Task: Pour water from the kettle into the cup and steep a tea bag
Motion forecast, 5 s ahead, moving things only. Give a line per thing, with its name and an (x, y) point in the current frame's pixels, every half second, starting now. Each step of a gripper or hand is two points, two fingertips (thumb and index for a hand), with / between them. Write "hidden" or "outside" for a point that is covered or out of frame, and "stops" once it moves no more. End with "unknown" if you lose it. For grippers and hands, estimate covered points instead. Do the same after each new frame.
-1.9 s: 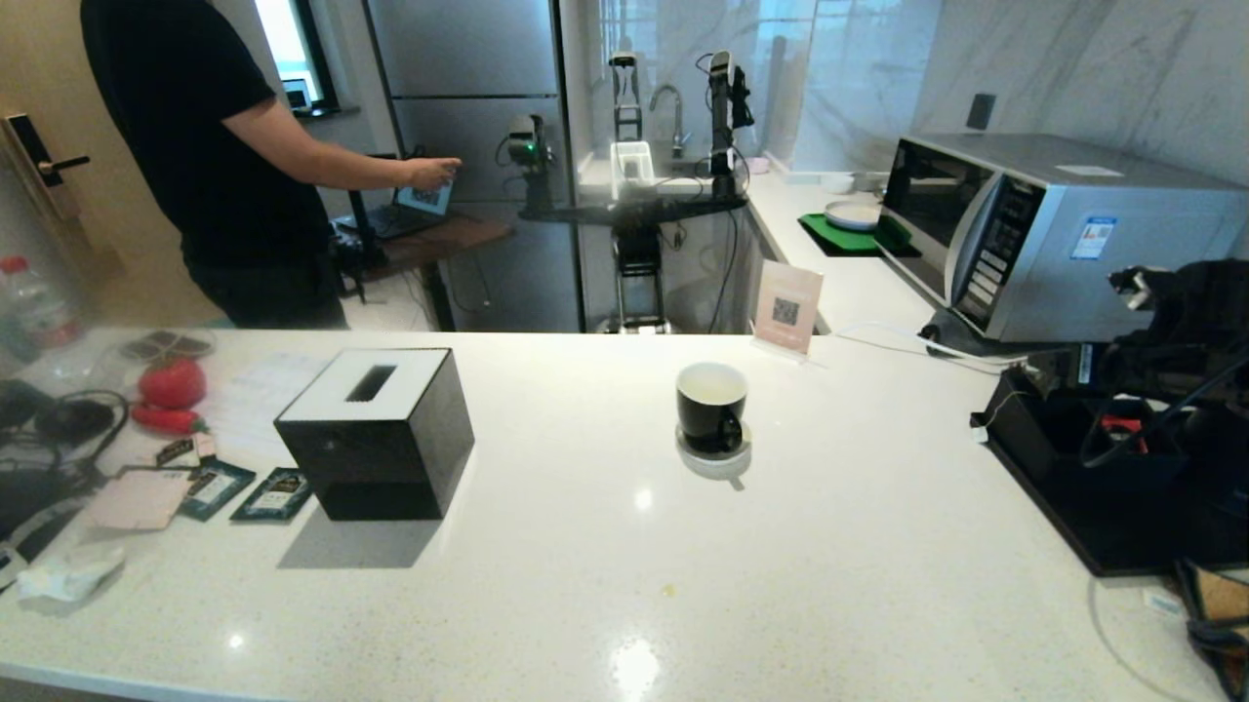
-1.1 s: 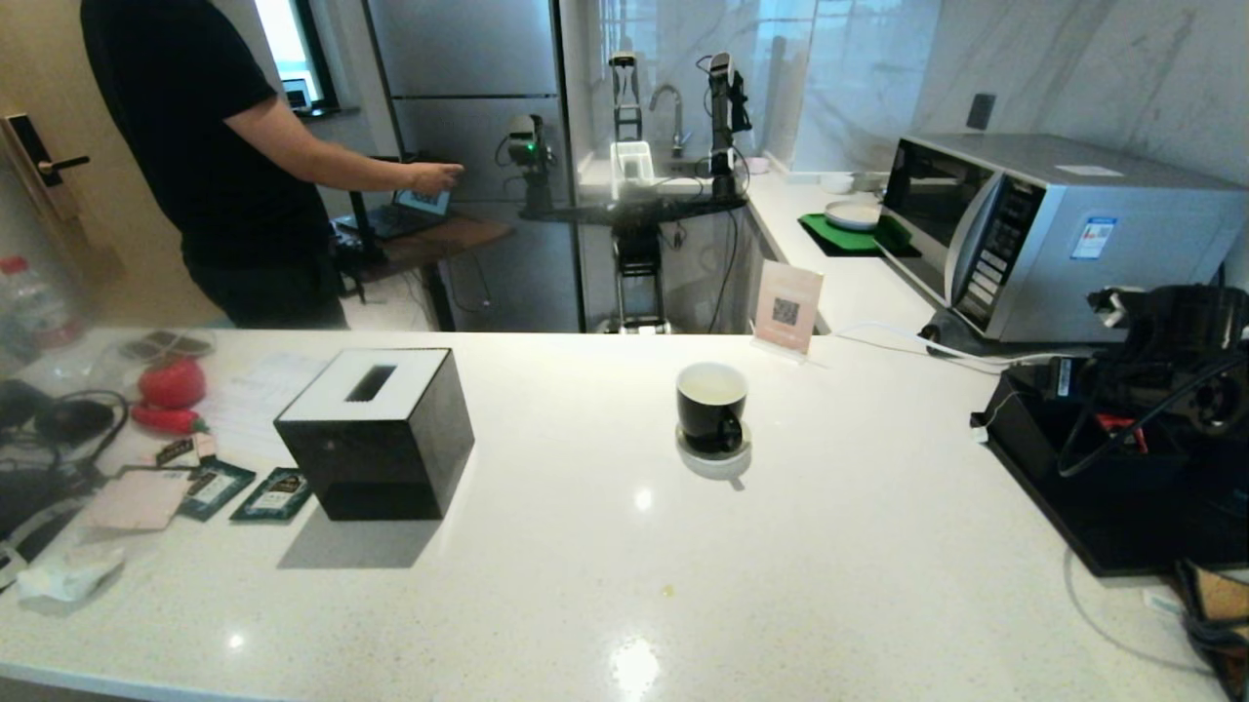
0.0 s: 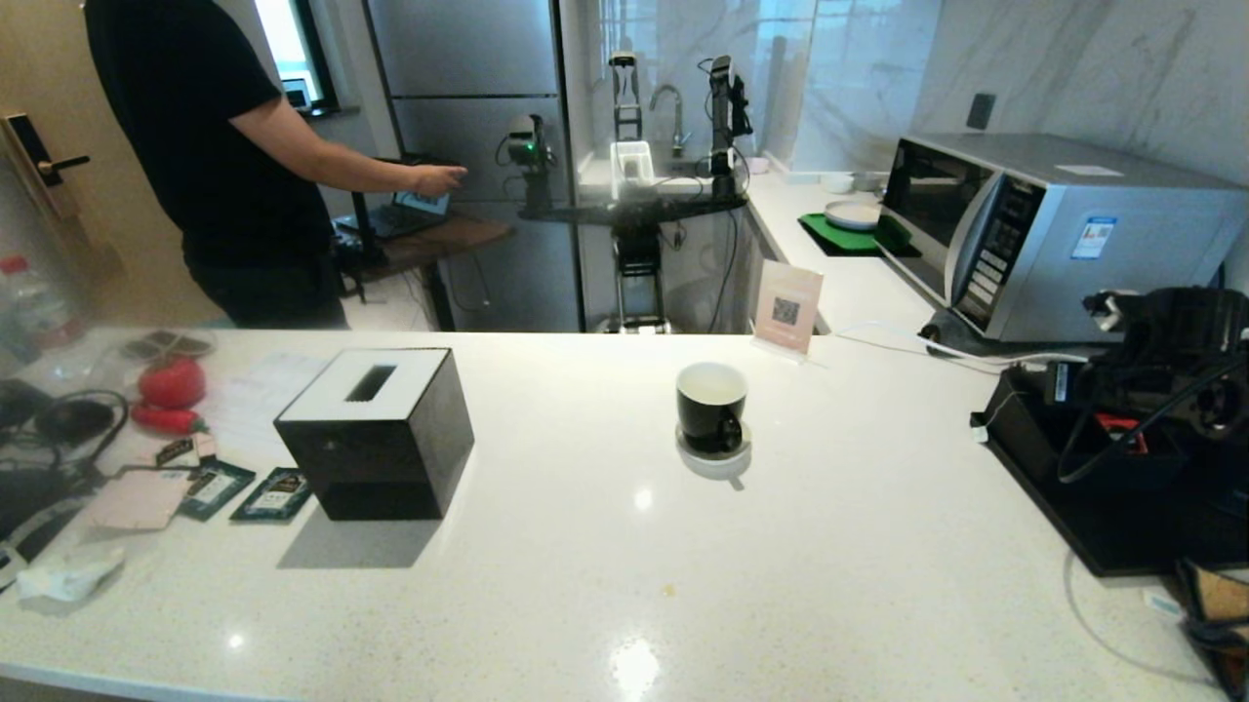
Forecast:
pyramid tea bag with green tag: hidden hidden hidden hidden (904, 281) (881, 230) (857, 202) (838, 184) (839, 179) (833, 168) (818, 151)
robot's left gripper: outside outside outside outside outside outside outside outside outside outside (212, 234)/(215, 233)
robot's right gripper: (1028, 377)/(1065, 378) (1048, 373)/(1051, 373) (1062, 338)/(1065, 339) (986, 299)/(988, 299) (907, 269)/(910, 268) (883, 205)/(886, 205) (842, 180)/(845, 180) (834, 171)/(838, 171) (837, 164)/(840, 164) (835, 147)/(838, 148) (814, 128)/(817, 129)

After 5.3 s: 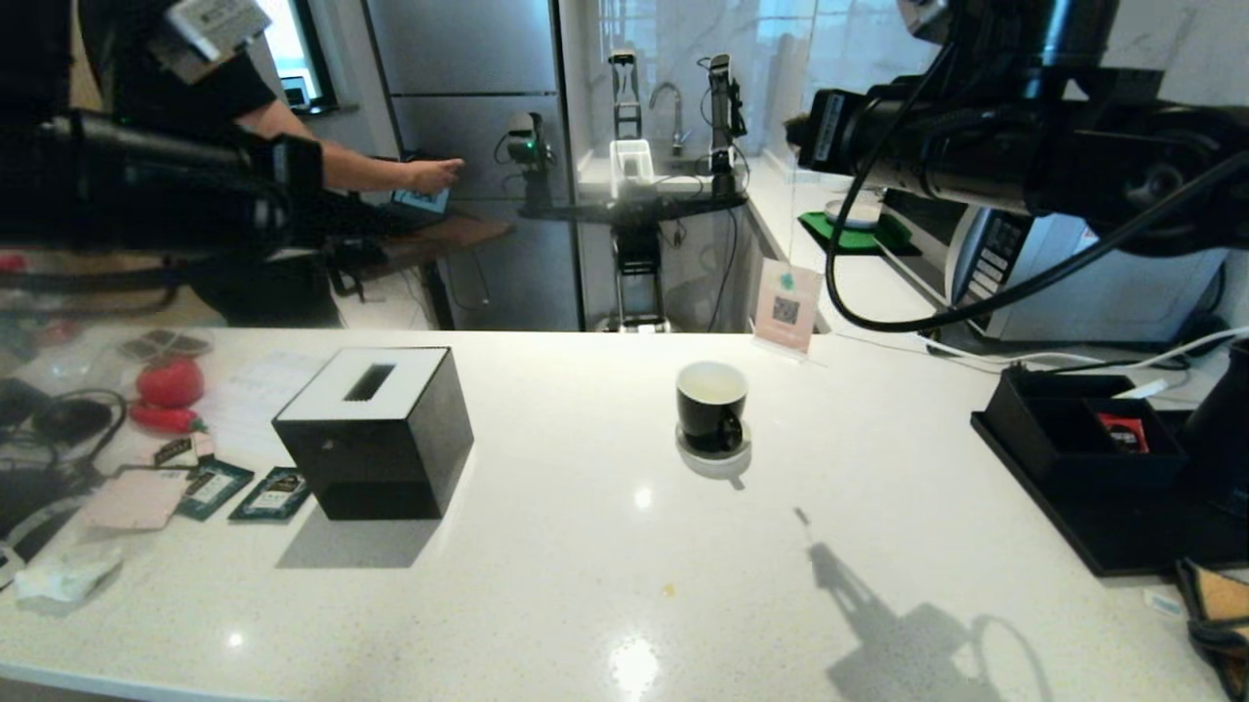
pyramid tea bag with green tag: (800, 148) (771, 120) (740, 112) (708, 113) (687, 115) (667, 117) (652, 115) stops
human hand: (445, 168)/(463, 162) (435, 149)/(451, 141) (428, 138)/(443, 131) (424, 133)/(438, 127) outside outside outside (433, 123)/(455, 117) (431, 120)/(451, 114) outside outside
robot's left gripper: (412, 238)/(414, 238) (543, 261)/(544, 260) (609, 305)/(610, 306) (621, 280)/(646, 288) (637, 278)/(672, 295) (648, 273)/(687, 295) (660, 284)/(686, 308) (667, 287)/(687, 315) (670, 299)/(678, 322) (674, 305)/(674, 306) (666, 304)/(666, 304)
robot's right gripper: (795, 126)/(798, 127) (768, 99)/(772, 100) (731, 82)/(735, 83) (703, 89)/(707, 90) (676, 92)/(680, 94) (657, 93)/(661, 95) (643, 90)/(647, 93) (637, 90)/(641, 94) (630, 78)/(634, 81) (635, 71)/(639, 75) (634, 91)/(638, 94)

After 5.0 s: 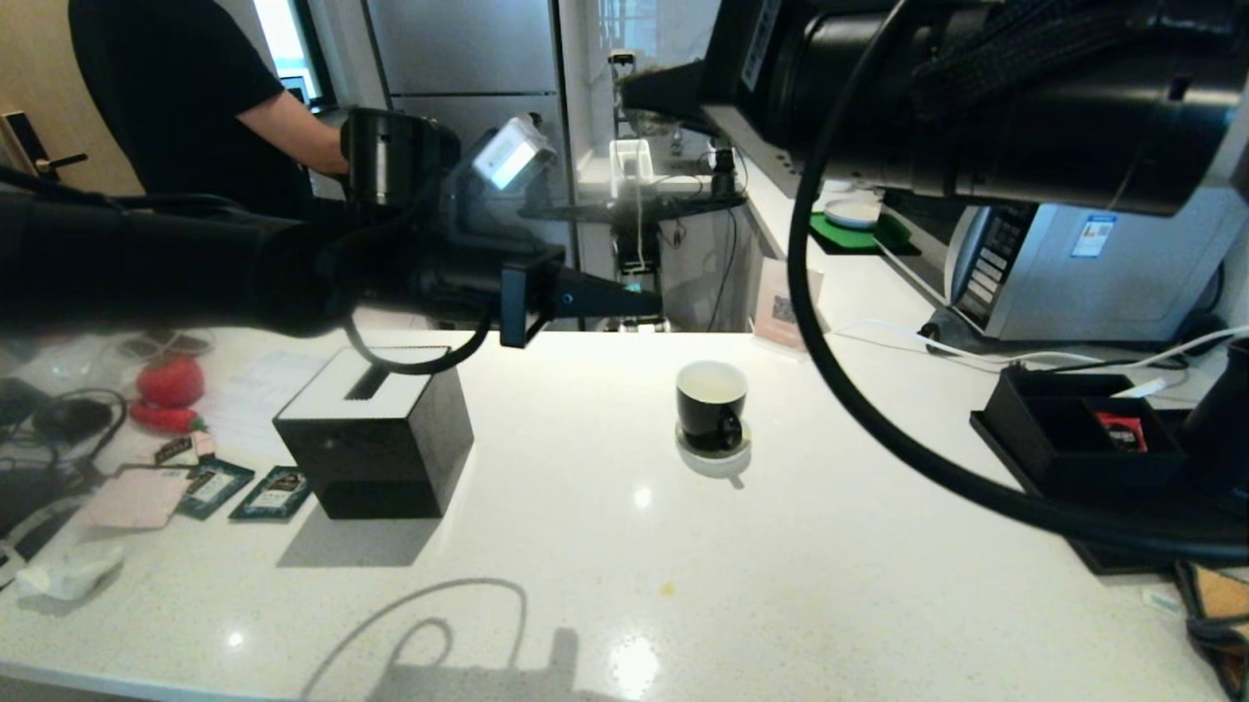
pyramid tea bag with green tag: (646, 115) (646, 164) (644, 194) (638, 285) (632, 376) (659, 345) (685, 314) (712, 302) (740, 331) (709, 377) (707, 382)
robot's left gripper: (666, 304)/(666, 304) (660, 300)/(661, 301) (658, 294)/(658, 294) (658, 294)/(659, 294) (657, 284)/(657, 284) (652, 278)/(653, 278) (666, 269)/(667, 269) (712, 218)/(714, 218) (732, 261)/(734, 261) (725, 290)/(727, 290) (729, 283)/(731, 283)
robot's right gripper: (634, 91)/(638, 94) (634, 140)/(638, 142) (636, 145)/(640, 148) (614, 197)/(647, 212) (584, 216)/(661, 248) (652, 193)/(735, 230) (825, 244)/(874, 253) (1023, 342)/(1026, 342) (1134, 405)/(1136, 405) (1174, 454)/(1176, 454) (1211, 503)/(1213, 503)

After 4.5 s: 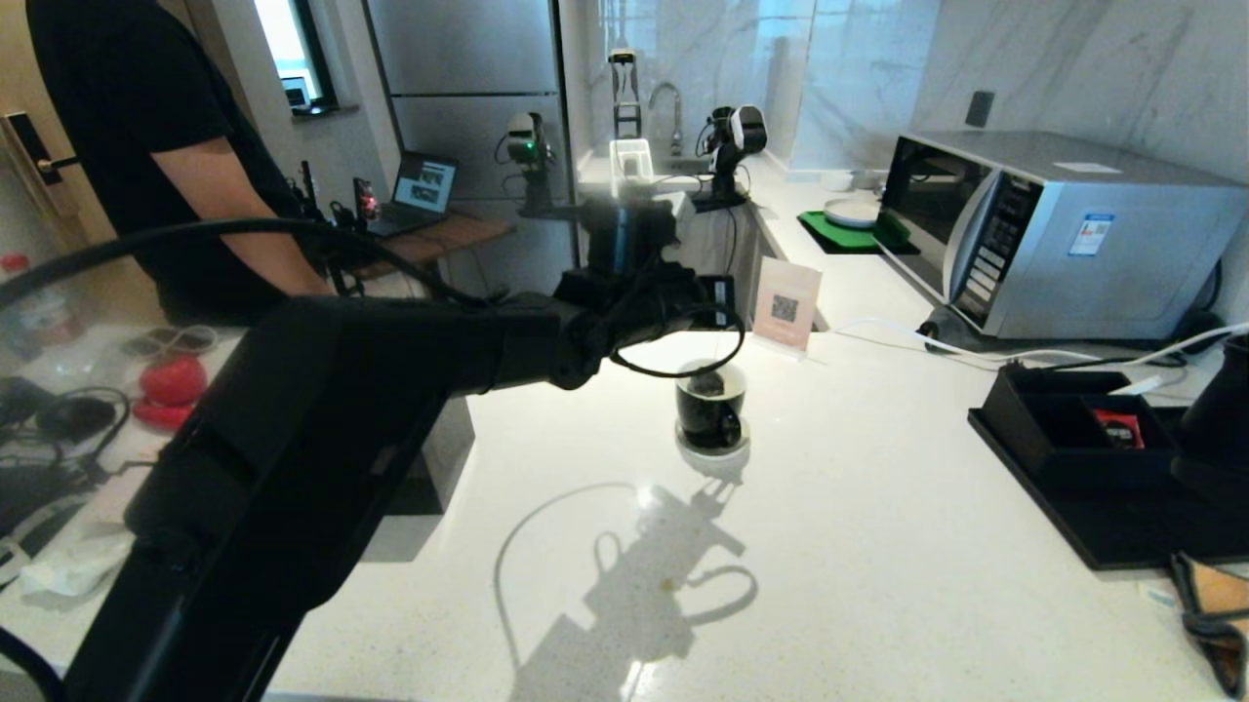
pyramid tea bag with green tag: (706, 380) (707, 382) (708, 383) (710, 395) (708, 398) (706, 390) (703, 386) (704, 369) (708, 345) (710, 349) (709, 370)
human hand: outside outside (384, 191)/(396, 203) (392, 183)/(404, 192) (403, 160)/(416, 165) (414, 146)/(428, 152) (424, 139)/(437, 145) (432, 135)/(446, 142) (438, 133)/(451, 141) stops
robot's left gripper: (724, 290)/(726, 290) (729, 282)/(731, 281) (726, 302)/(728, 302) (710, 326)/(712, 326) (701, 349)/(703, 349) (695, 317)/(697, 317) (694, 308)/(696, 308) (703, 291)/(705, 290) (709, 240)/(711, 240) (707, 244)/(709, 244) (706, 287)/(708, 287)
robot's right gripper: (1175, 458)/(1177, 458) (1214, 506)/(1216, 506) (1237, 519)/(1239, 519) (1230, 548)/(1233, 548) (1242, 563)/(1245, 563) outside outside outside outside stops

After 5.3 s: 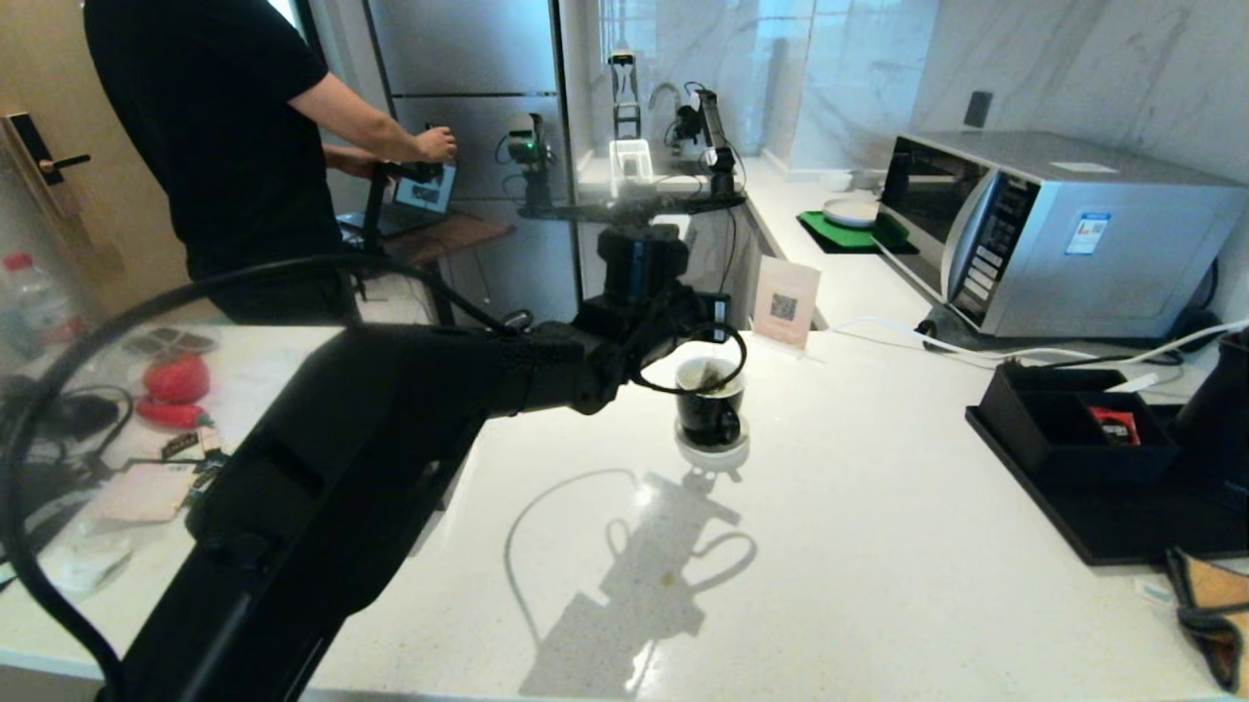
pyramid tea bag with green tag: (708, 380) (708, 392) (708, 394) (709, 390) (714, 363) (706, 335) (713, 337) (720, 348) (712, 366) (705, 381) (705, 388)
robot's left gripper: (710, 299)/(712, 300) (707, 317)/(709, 317) (703, 320)/(705, 320) (704, 316)/(706, 316) (708, 277)/(709, 277) (710, 238)/(712, 238) (710, 235)/(712, 235) (708, 247)/(710, 247) (708, 272)/(710, 272) (703, 309)/(705, 309) (704, 314)/(706, 314)

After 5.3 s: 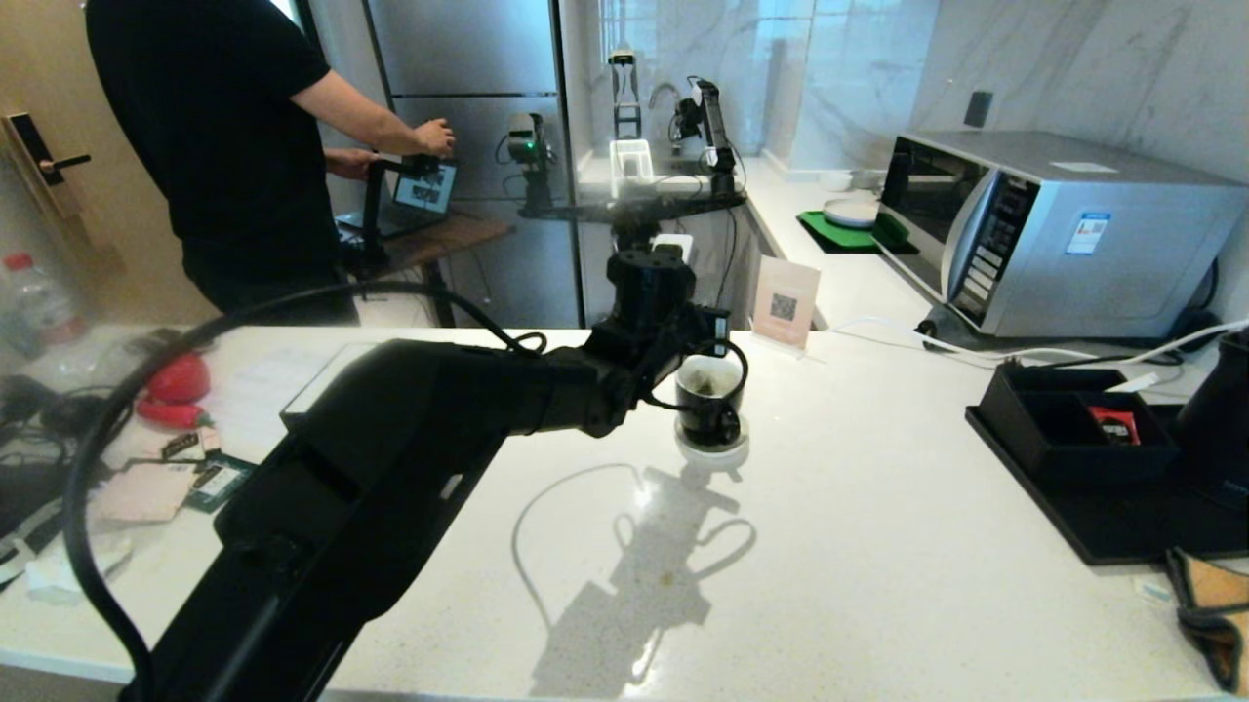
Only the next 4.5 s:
pyramid tea bag with green tag: (705, 392) (699, 365) (693, 338) (670, 317) (560, 301) (449, 302) (381, 317) (363, 338) (373, 359) (378, 375)
human hand: (439, 123)/(453, 133) (433, 132)/(448, 140) (427, 142)/(443, 147) (422, 154)/(438, 159) outside (375, 170)/(388, 177) (374, 176)/(387, 184) (376, 187)/(390, 197) (382, 199)/(395, 212) (353, 235)/(352, 254)
robot's left gripper: (704, 310)/(706, 310) (705, 299)/(707, 299) (694, 248)/(696, 248) (661, 209)/(663, 209) (529, 197)/(531, 197) (373, 175)/(375, 175) (322, 216)/(325, 216) (338, 242)/(341, 242) (351, 271)/(354, 270) (342, 280)/(344, 280)

